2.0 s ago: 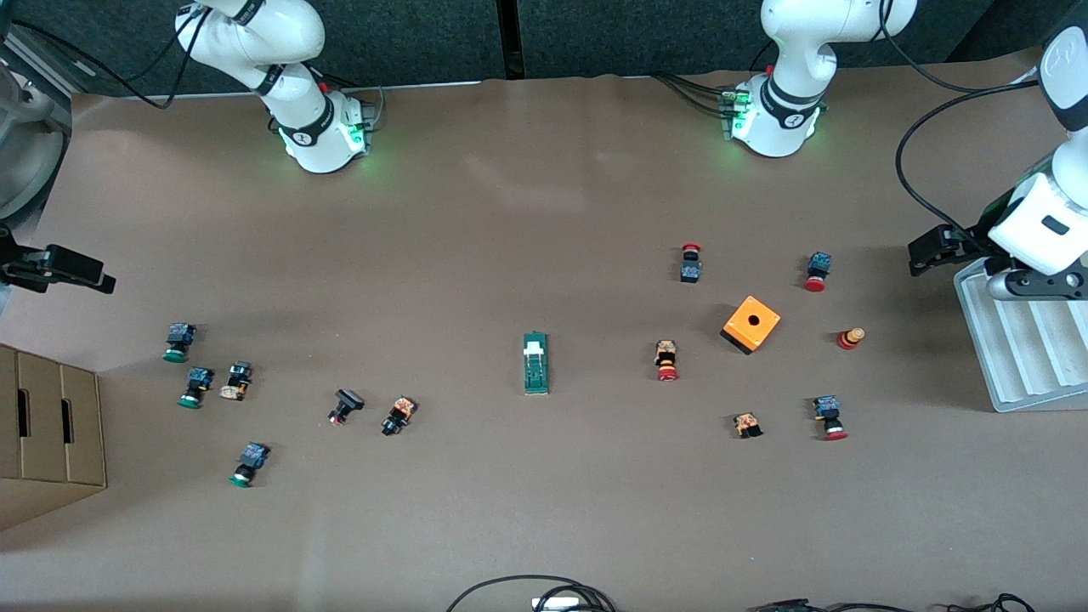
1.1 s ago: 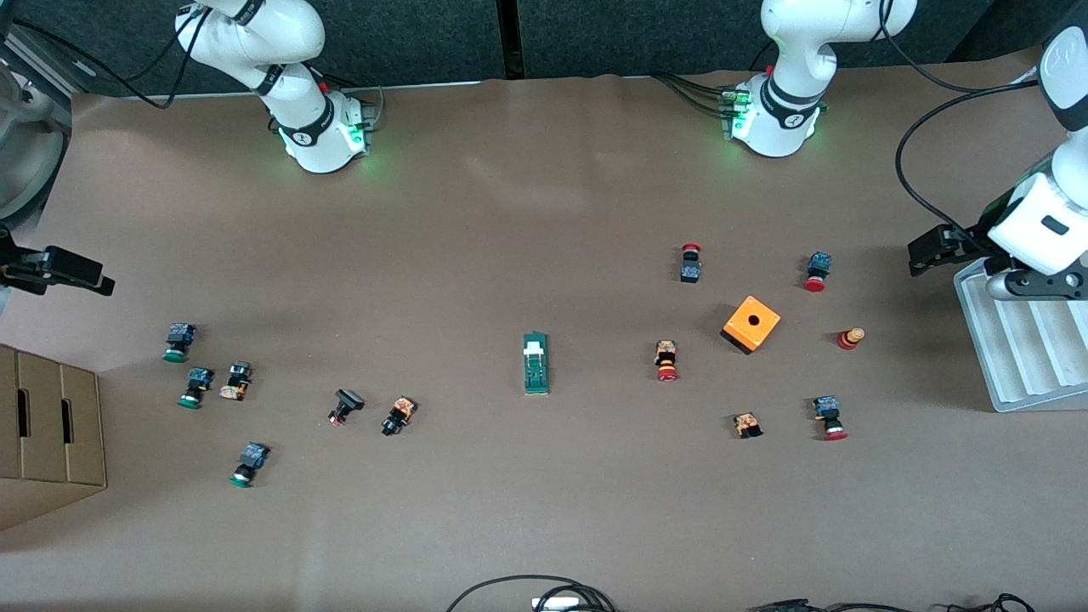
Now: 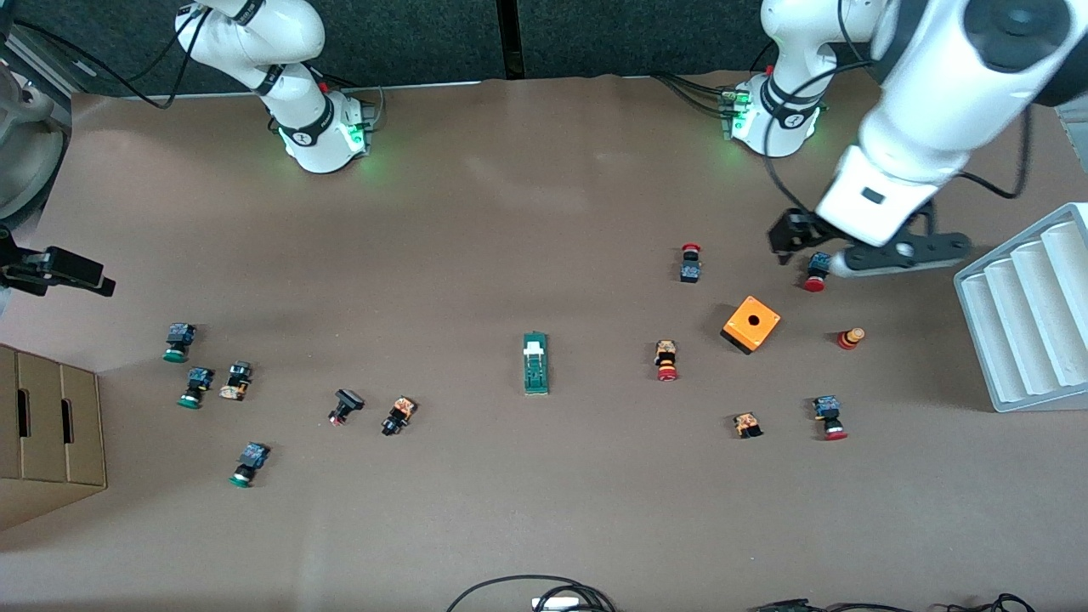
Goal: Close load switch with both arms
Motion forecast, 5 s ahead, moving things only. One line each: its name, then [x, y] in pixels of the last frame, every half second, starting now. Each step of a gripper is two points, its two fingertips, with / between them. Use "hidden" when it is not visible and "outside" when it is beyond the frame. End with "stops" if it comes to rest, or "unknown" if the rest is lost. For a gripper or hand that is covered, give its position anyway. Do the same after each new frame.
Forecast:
robot's left gripper: [784, 260]/[850, 252] [701, 263]/[763, 251] [631, 274]/[689, 258] [571, 286]/[625, 268] [530, 297]/[581, 282] [517, 312]/[563, 302] [515, 330]/[559, 326] [516, 341]/[558, 340] [512, 341]/[551, 340] stops
robot's right gripper: [48, 291]/[110, 291] [48, 291]/[110, 292] [48, 291]/[110, 292] [48, 291]/[110, 292] [47, 291]/[109, 292] [47, 291]/[109, 292] [46, 291]/[107, 292] [48, 294]/[109, 295] [80, 309]/[139, 310] [168, 339]/[222, 346] [300, 352]/[343, 377]

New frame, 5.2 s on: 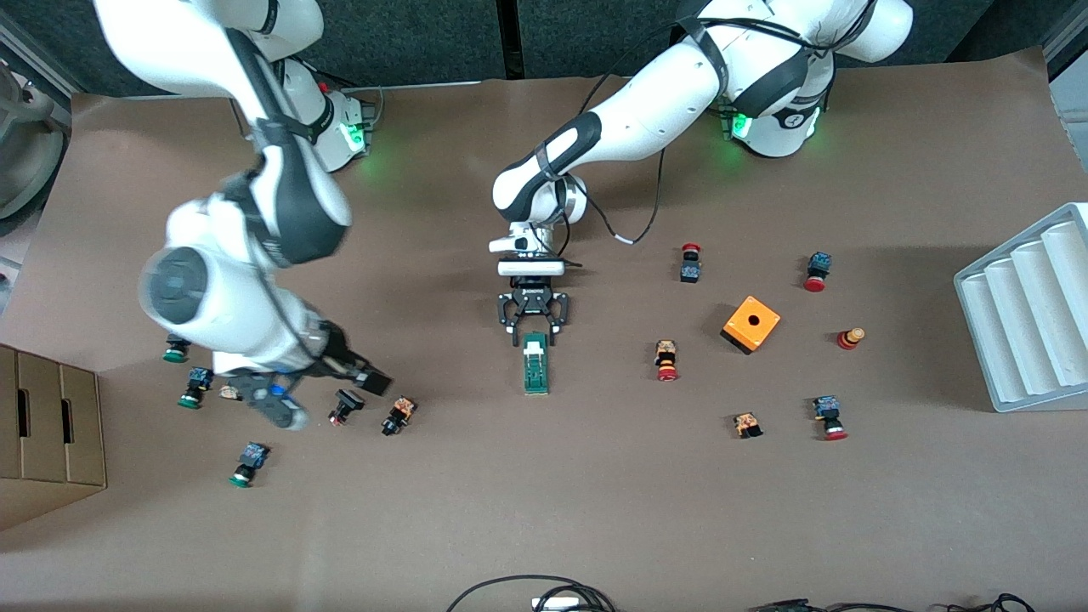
robot's right gripper: [344, 356]/[384, 385] [447, 361]/[470, 401] [494, 362]/[508, 402] [514, 350]/[524, 386] [522, 343]/[530, 376] [530, 334]/[538, 366] [529, 336]/[536, 367] [528, 340]/[535, 367] stops

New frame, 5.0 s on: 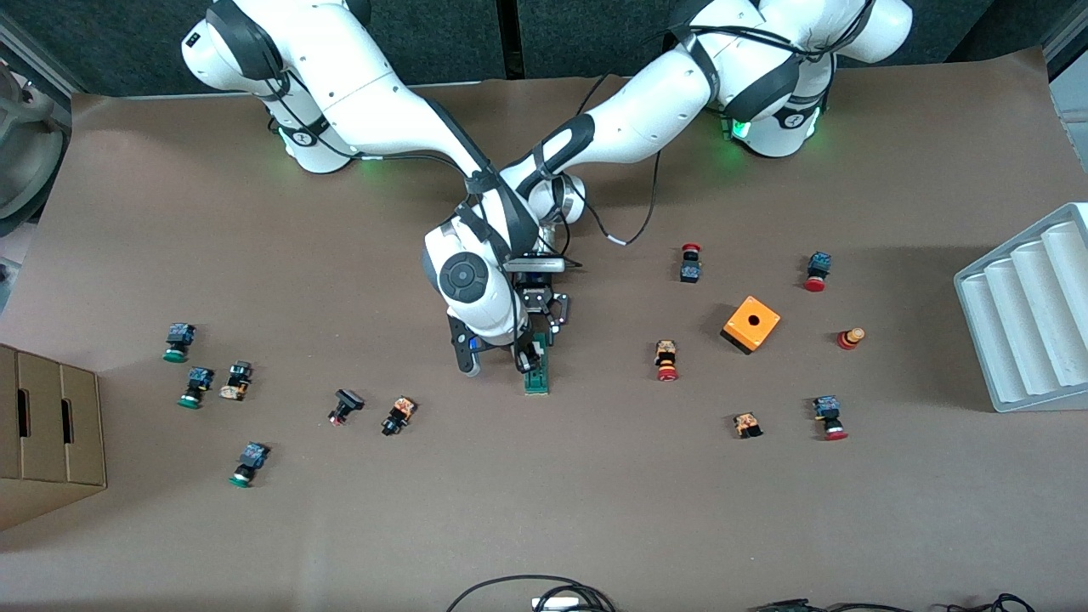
white-handled load switch lever: [534, 352] [534, 353] [534, 355] [534, 358] [534, 361] [534, 364] [534, 371] [534, 373] [535, 380] stops
robot's right gripper: [527, 345]/[532, 362] [527, 346]/[530, 359] [525, 348]/[528, 361] [525, 355]/[528, 367] [529, 357]/[530, 363] [527, 362]/[528, 369] [528, 370]/[529, 377] [527, 372]/[529, 380] [526, 381]/[528, 393] [527, 385]/[529, 397] [527, 390]/[529, 402]

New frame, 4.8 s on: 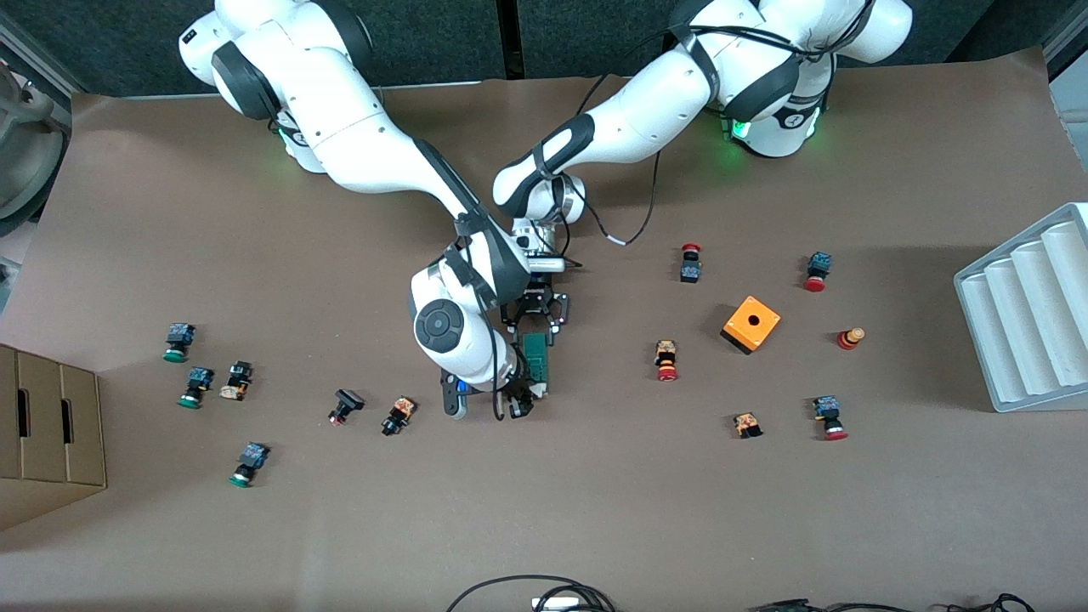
robot's left gripper: [516, 348]/[548, 348] [516, 348]/[548, 348] [516, 348]/[548, 348] [509, 343]/[552, 343] [507, 337]/[549, 333] [507, 331]/[549, 327] [509, 325]/[551, 324] [519, 320]/[565, 327] [552, 314]/[605, 326] [632, 326]/[695, 344] [753, 322]/[826, 335]
robot's right gripper: [527, 388]/[529, 401] [527, 387]/[529, 403] [490, 380]/[500, 426] [339, 341]/[370, 382] [168, 291]/[217, 303] [55, 275]/[117, 274] [43, 282]/[107, 281] [44, 286]/[109, 284] [42, 292]/[107, 291] stops

